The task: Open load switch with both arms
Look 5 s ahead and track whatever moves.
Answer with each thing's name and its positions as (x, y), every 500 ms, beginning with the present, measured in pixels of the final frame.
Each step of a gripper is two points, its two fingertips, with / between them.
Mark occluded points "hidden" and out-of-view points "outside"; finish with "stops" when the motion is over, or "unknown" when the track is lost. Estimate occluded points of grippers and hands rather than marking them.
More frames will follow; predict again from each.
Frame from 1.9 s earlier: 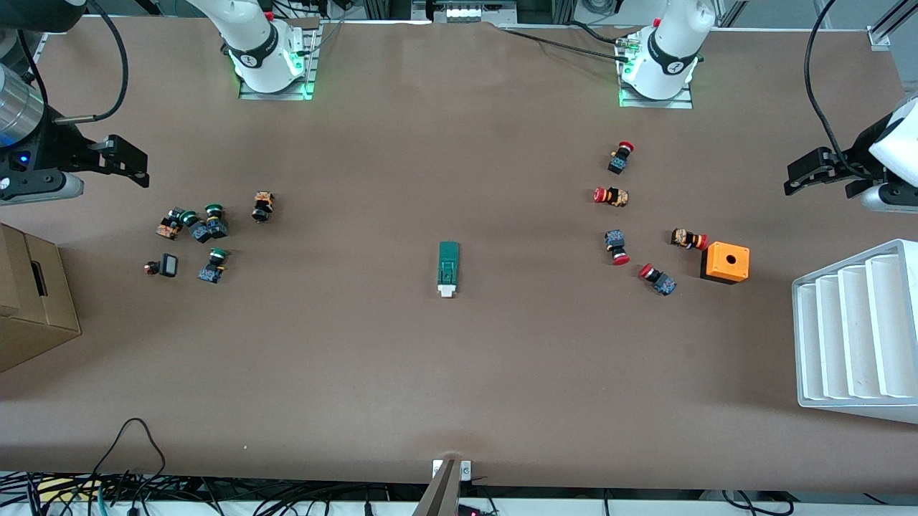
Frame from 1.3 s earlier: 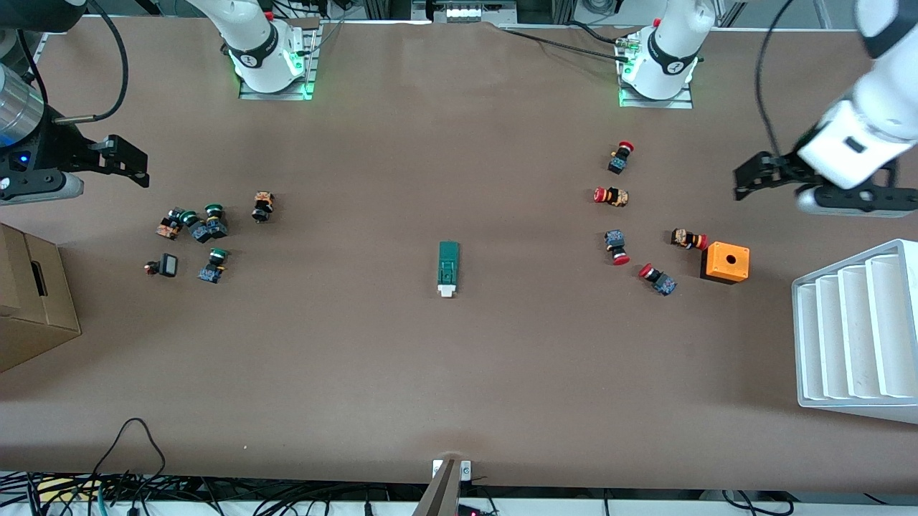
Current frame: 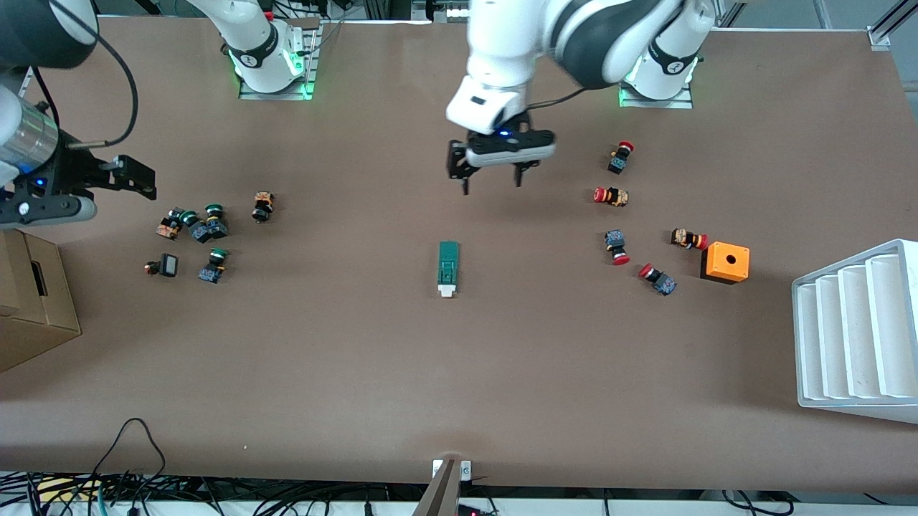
robot's left gripper: (467, 192)/(514, 185) (430, 215)/(473, 210) (429, 235)/(467, 236) (436, 248)/(473, 250) (431, 253)/(468, 255) (431, 253)/(466, 256) (434, 255)/(461, 257) stops
robot's right gripper: (94, 200)/(151, 194) (78, 208)/(135, 198) (85, 211)/(140, 202) (96, 210)/(149, 204) (98, 211)/(151, 206) (100, 216)/(153, 210) (111, 227)/(161, 225) (182, 260)/(222, 273) (272, 291)/(299, 321) (367, 293)/(380, 331) (418, 304)/(422, 332)

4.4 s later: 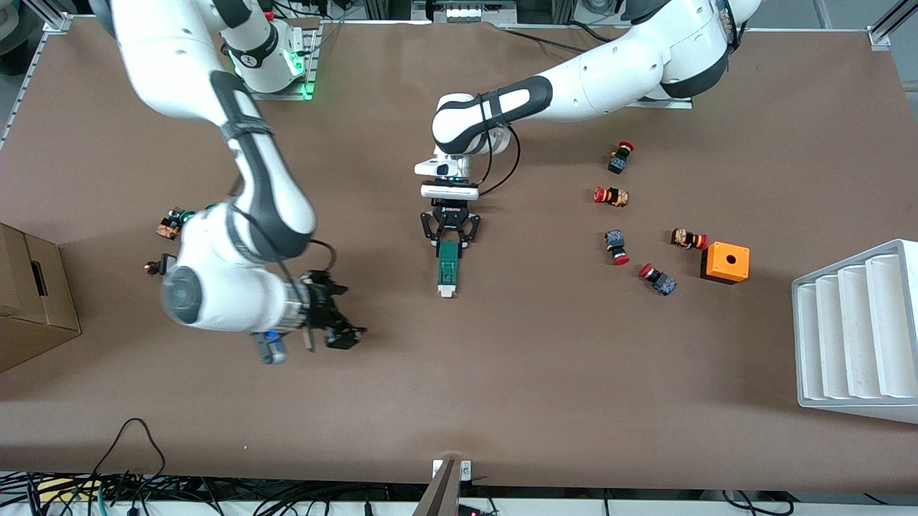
robot's right gripper: (344, 293)/(361, 330) (409, 299)/(414, 334) (433, 302)/(436, 327) (442, 294)/(444, 319) (442, 284)/(444, 312) (446, 282)/(447, 306) (447, 282)/(448, 305) (448, 281)/(449, 302) stops

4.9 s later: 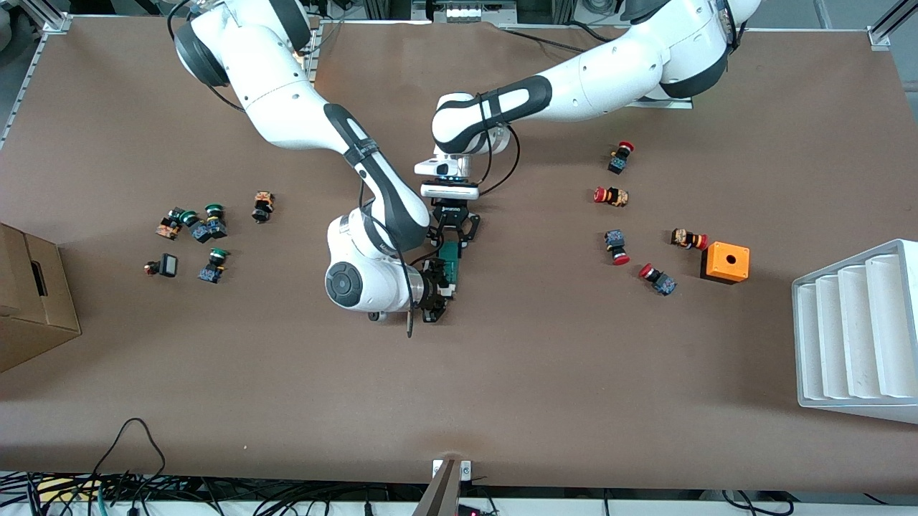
robot's right gripper: (448, 286)/(449, 297) (448, 285)/(449, 295) (448, 281)/(449, 291) (448, 269)/(450, 279) (448, 263)/(450, 273) (448, 260)/(449, 271) (449, 257)/(451, 267) (448, 255)/(450, 264) (448, 251)/(450, 260) stops

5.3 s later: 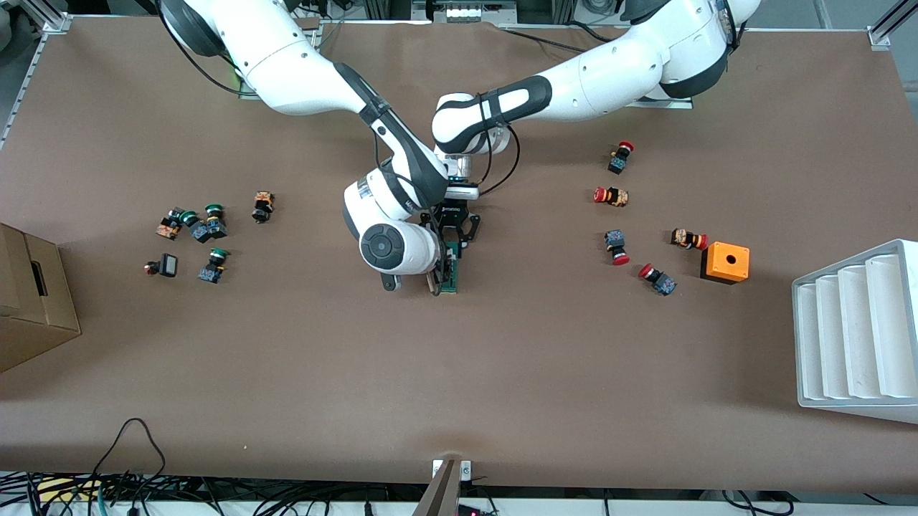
robot's left gripper: (439, 257)/(458, 258) (439, 257)/(458, 258) (430, 256)/(458, 258) (425, 256)/(461, 259) (424, 258)/(461, 261) (421, 245)/(460, 247) (419, 230)/(461, 232) (434, 228)/(482, 230) (500, 248)/(555, 254) (570, 260)/(625, 262) (603, 263)/(656, 258)
robot's right gripper: (445, 250)/(446, 258) (429, 256)/(434, 277) (339, 236)/(366, 272) (213, 223)/(254, 239) (106, 201)/(157, 198) (77, 196)/(132, 191) (67, 207)/(125, 202) (48, 205)/(110, 201) (54, 202)/(117, 197) stops

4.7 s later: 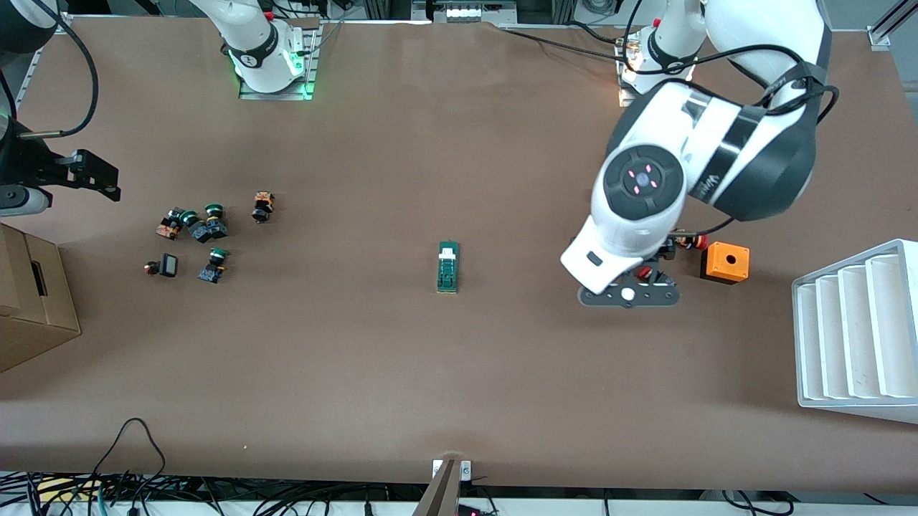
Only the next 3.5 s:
robot's left gripper: (590, 260)/(644, 258) (607, 264)/(660, 257) (605, 262)/(655, 256) (666, 248)/(718, 243) (750, 217)/(806, 213) (795, 179)/(854, 177) (803, 160)/(863, 158) unknown
robot's right gripper: (54, 202)/(116, 197) (59, 202)/(120, 197) (60, 202)/(121, 197) (60, 202)/(121, 197) (60, 202)/(121, 197) (61, 203)/(122, 197) (81, 202)/(138, 198) unknown

